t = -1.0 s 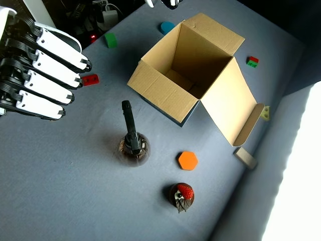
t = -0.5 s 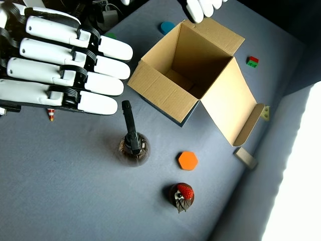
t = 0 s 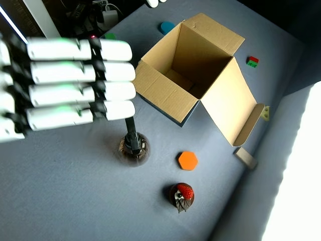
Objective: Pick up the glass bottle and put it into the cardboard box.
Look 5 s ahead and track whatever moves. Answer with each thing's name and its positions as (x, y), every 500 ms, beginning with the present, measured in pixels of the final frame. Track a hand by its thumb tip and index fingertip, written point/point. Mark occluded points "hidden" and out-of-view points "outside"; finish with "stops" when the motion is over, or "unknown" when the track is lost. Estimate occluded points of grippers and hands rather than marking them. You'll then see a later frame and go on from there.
glass spray bottle with black nozzle: (133, 139) (133, 139) (133, 139) (133, 139) (133, 139) (133, 139) (133, 139) (133, 140) (126, 146) (116, 139) (114, 86)
left robot hand: (76, 55)/(131, 51) (86, 115)/(149, 113) (102, 123)/(164, 125) (109, 132)/(170, 144) (121, 131)/(181, 140) (122, 131)/(181, 141) (122, 131)/(181, 140) (123, 137)/(162, 141) (117, 142)/(150, 144) (109, 135)/(150, 137) (124, 74)/(171, 74)
right robot hand: outside outside (81, 9)/(130, 26) (75, 30)/(124, 49) (89, 43)/(133, 56) (90, 52)/(132, 67) (98, 58)/(138, 70) (105, 60)/(143, 68) (109, 62)/(146, 68) stops

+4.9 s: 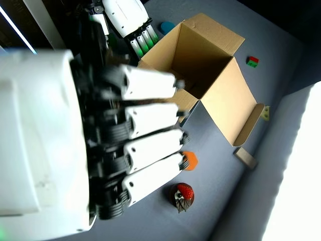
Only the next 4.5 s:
glass spray bottle with black nozzle: (114, 86) hidden hidden (186, 57) (184, 59) (179, 61) (176, 61) (173, 61) stops
left robot hand: (114, 88)/(163, 90) (161, 18)/(202, 10) (173, 29)/(206, 23) (182, 38)/(208, 34) (178, 40)/(204, 37) (171, 36)/(203, 34) (164, 13)/(213, 15) (128, 5)/(176, 20) (100, 48)/(138, 89) (96, 61)/(110, 90)
right robot hand: (110, 60)/(146, 65) outside outside (110, 60)/(146, 65) (110, 60)/(146, 65) (110, 59)/(146, 64) outside outside (77, 17)/(138, 38) (82, 21)/(121, 27)

